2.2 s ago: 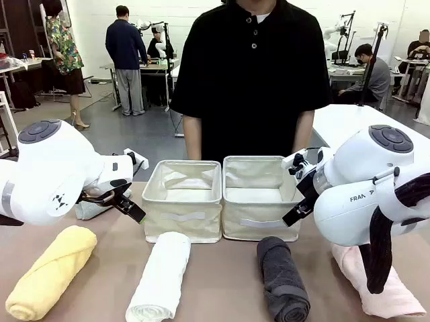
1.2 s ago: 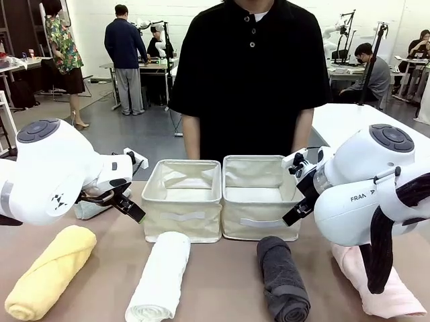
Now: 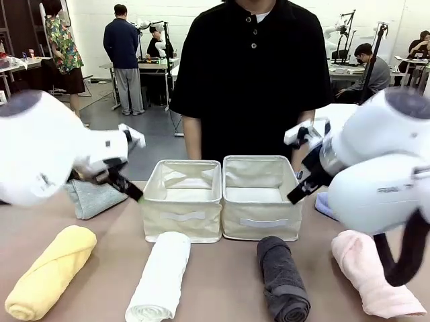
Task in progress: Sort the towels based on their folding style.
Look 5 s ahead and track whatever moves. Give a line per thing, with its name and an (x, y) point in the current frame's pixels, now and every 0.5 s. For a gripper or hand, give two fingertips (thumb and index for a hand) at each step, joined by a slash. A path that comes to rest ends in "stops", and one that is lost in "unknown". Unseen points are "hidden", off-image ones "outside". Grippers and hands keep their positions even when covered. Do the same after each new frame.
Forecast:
yellow rolled towel: (52, 272) (52, 272) (52, 272) (52, 272) (52, 272) (52, 272) (52, 272) (52, 272) (53, 269) (120, 220) (235, 164)
hand on the left: outside outside outside outside outside outside outside (162, 180)/(146, 188) (88, 235)/(49, 240) (134, 209)/(106, 215) (237, 156)/(233, 169)
robot's left gripper: (141, 203)/(120, 188) (96, 130)/(72, 111) (86, 121)/(63, 101) (85, 119)/(61, 100) (36, 106)/(33, 103) outside outside outside outside outside outside
robot's right gripper: (315, 186)/(290, 203) (373, 124)/(333, 148) (387, 115)/(345, 139) (392, 118)/(352, 137) outside outside outside outside stops

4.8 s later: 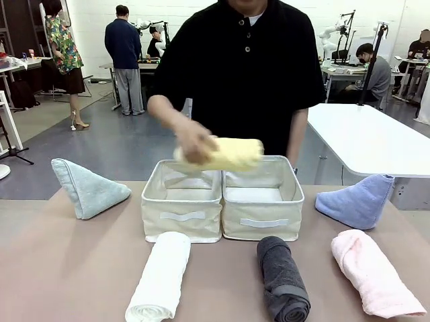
yellow rolled towel: (219, 154) (259, 178) (256, 187) stops
dark gray rolled towel: (283, 279) (283, 279) (283, 279) (283, 279) (283, 279) (283, 279) (282, 275) (273, 201) (264, 185) (262, 197) (262, 197)
mint triangle-folded towel: (89, 190) (89, 190) (89, 190) (89, 190) (89, 190) (89, 190) (89, 190) (86, 188) (65, 174) (23, 144) (36, 135)
hand on the left: (218, 148)/(209, 161) (267, 168)/(268, 180) (262, 170)/(266, 181) outside outside outside outside outside outside outside outside
hand on the right: outside outside outside outside outside (292, 189)/(312, 201) (278, 229)/(308, 246) (272, 187)/(294, 212) (268, 162)/(264, 180) (269, 140)/(260, 142) outside
robot's left gripper: outside (16, 132)/(16, 122) (52, 165)/(42, 151) (58, 169)/(47, 155) (62, 174)/(51, 161) (73, 175)/(61, 166) (71, 177)/(69, 175) (70, 177)/(69, 176) (50, 162)/(48, 160) outside outside

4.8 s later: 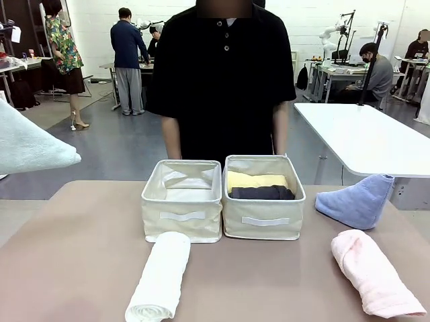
white rolled towel: (159, 278) (159, 278) (159, 278) (159, 278) (158, 278) (181, 244) (228, 188) (258, 179) (266, 187) (264, 201) hidden
mint triangle-folded towel: (23, 142) (56, 124) (83, 129) (40, 157) (8, 168) (15, 160) (33, 146) (62, 133) (105, 127) (149, 138) (171, 155)
hand on the left: outside outside (219, 150)/(218, 160) (202, 207)/(186, 221) (185, 256)/(157, 272) (195, 228)/(166, 245) (231, 170)/(212, 184) (262, 165)/(259, 174) (271, 176)/(275, 185) (268, 188)/(270, 200) (267, 193)/(269, 204)
robot's left gripper: outside (6, 101)/(7, 99) (79, 105)/(80, 102) outside outside outside (20, 107)/(22, 104) (50, 101)/(52, 99) (62, 100)/(63, 98) (141, 111)/(143, 108) (153, 129)/(155, 126)

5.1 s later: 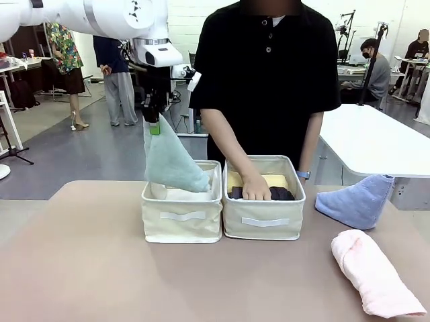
mint triangle-folded towel: (173, 158) (175, 175) (178, 189) (177, 194) (176, 196) (176, 195) stops
hand on the left: (267, 193)/(269, 205) (265, 188)/(266, 202) (250, 141)/(247, 149) outside outside outside outside outside outside outside outside
hand on the right: outside outside outside outside outside outside outside outside outside (283, 148)/(282, 154) (312, 173)/(319, 184)
robot's left gripper: (155, 132)/(157, 130) (158, 153)/(160, 150) (165, 173)/(166, 171) (164, 192)/(166, 189) (163, 195)/(168, 189) (162, 193)/(169, 184) (161, 178)/(170, 168) (82, 96)/(103, 85) (42, 122)/(59, 110) (46, 126)/(61, 115) (46, 126)/(61, 114)

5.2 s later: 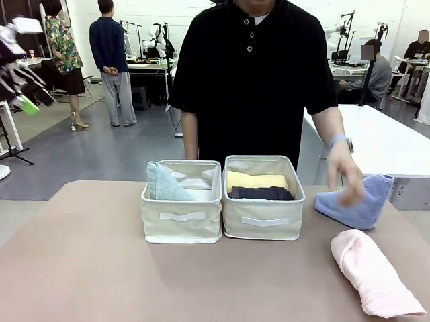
pink rolled towel: (375, 275) (375, 276) (376, 276) (366, 252) (341, 191) (272, 160) (259, 168) (259, 177) stops
hand on the right: (331, 189)/(345, 204) (340, 225)/(366, 239) (349, 260)/(388, 275) (345, 249)/(386, 262) (321, 168)/(350, 179) (267, 145)/(274, 158) (237, 163)/(250, 178) (243, 162)/(250, 170) (259, 127)/(257, 132) outside outside
robot's left gripper: (33, 111)/(51, 103) outside outside stops
robot's right gripper: outside outside outside outside outside outside outside outside (411, 141)/(405, 153) (409, 141)/(403, 153) (397, 140)/(389, 156)

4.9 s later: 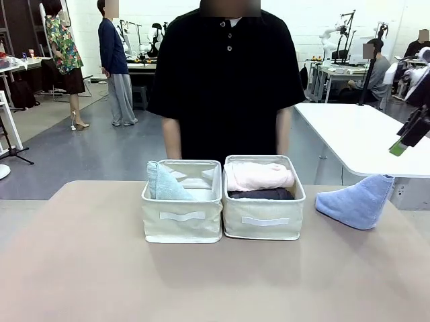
blue triangle-folded towel: (357, 202) (357, 202) (357, 202) (357, 202) (357, 202) (357, 202) (375, 179) (387, 163) (375, 159) (320, 149) (265, 146)
robot's right gripper: (403, 138)/(395, 154) (385, 154)/(377, 171) (384, 167)/(376, 181) (381, 181)/(374, 192) (377, 189)/(376, 191) (378, 190)/(377, 192) (397, 165)/(396, 168) outside (429, 132)/(429, 136) (345, 116)/(346, 120) (282, 118)/(283, 121)

